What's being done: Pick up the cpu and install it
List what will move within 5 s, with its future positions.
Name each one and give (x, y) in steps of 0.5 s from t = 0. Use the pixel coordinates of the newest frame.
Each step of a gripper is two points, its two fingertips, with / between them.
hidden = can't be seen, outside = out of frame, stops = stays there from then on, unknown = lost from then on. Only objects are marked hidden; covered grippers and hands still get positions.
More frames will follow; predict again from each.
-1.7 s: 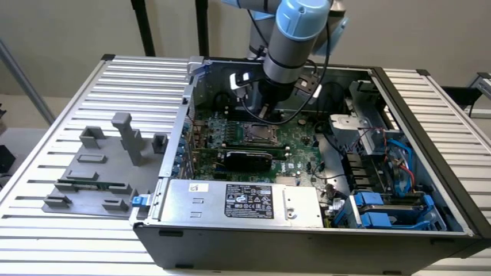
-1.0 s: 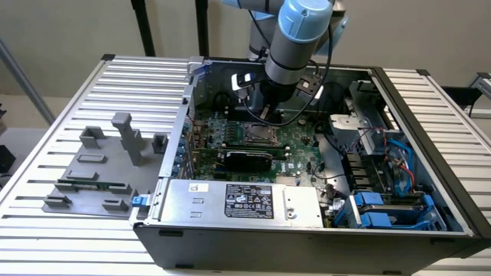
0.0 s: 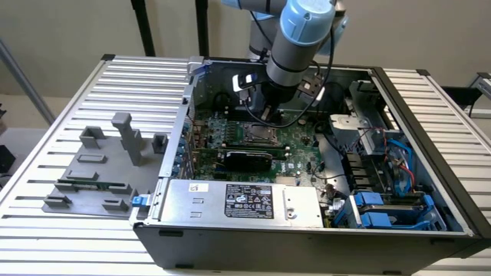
gripper: (265, 121)/(265, 121) (265, 121)/(265, 121) (265, 121)/(265, 120) (265, 121)/(265, 120) (265, 121)/(265, 121) (265, 121)/(265, 121) (266, 118)/(266, 118) (266, 114)/(266, 114) (266, 111)/(266, 111) (267, 107)/(267, 107) (267, 103)/(267, 103)

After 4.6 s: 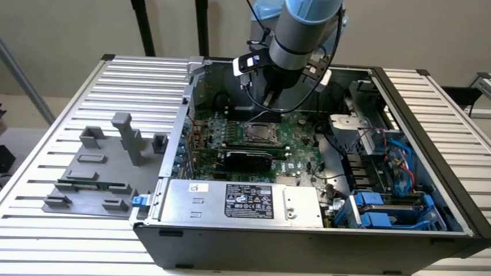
gripper: (267, 106)/(267, 106) (267, 103)/(267, 103) (261, 103)/(261, 103) (253, 104)/(253, 103) (251, 106)/(251, 106) (251, 109)/(251, 109) (251, 112)/(251, 112) (250, 115)/(250, 115) (251, 117)/(251, 117) (254, 118)/(254, 118) (254, 120)/(254, 120)

